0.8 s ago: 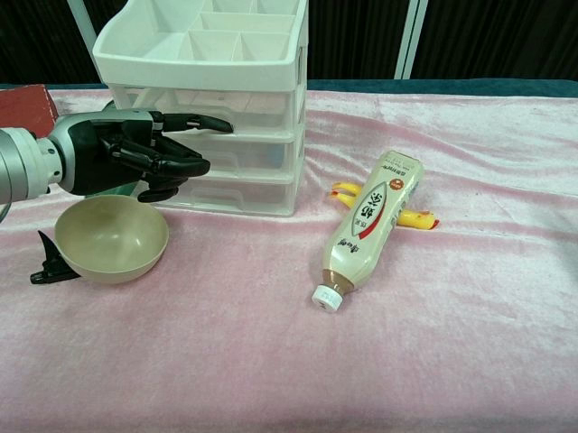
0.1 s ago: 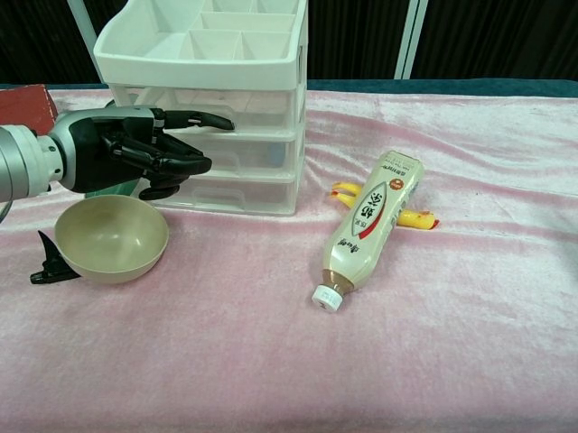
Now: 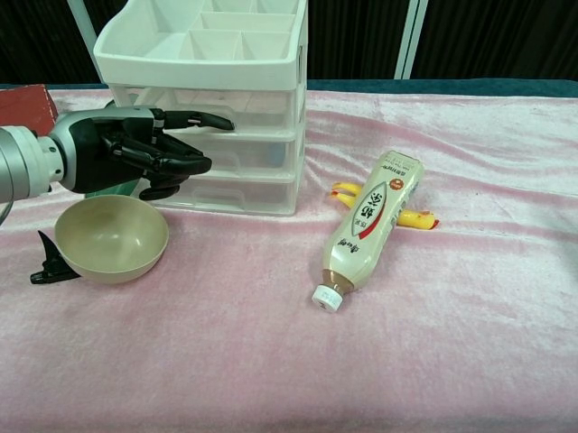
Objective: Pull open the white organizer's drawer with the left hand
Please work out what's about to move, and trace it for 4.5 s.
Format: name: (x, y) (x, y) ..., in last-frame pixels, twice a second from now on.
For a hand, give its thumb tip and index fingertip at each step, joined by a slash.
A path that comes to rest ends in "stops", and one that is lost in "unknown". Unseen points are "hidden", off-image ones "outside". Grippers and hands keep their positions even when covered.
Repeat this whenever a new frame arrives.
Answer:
clear plastic drawer: (206, 109) (207, 111) (206, 114) (204, 123) (205, 134) (204, 147) (203, 155) stops
left black robot hand: (210, 163)/(233, 126) (213, 172)/(236, 130) (212, 184)/(236, 130) (209, 202)/(238, 142) (204, 228)/(242, 157) (194, 261)/(245, 179) (183, 302)/(249, 207) outside outside outside

